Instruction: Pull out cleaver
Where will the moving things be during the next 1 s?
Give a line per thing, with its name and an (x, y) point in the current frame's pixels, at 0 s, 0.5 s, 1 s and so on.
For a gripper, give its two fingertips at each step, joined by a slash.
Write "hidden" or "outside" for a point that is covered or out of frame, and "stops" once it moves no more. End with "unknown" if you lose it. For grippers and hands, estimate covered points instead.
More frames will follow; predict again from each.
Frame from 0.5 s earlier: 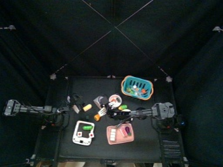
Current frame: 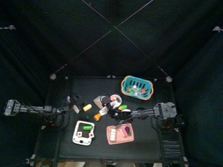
right robot gripper: (101, 114)/(116, 103) (102, 117)/(117, 105) (105, 120)/(119, 106)

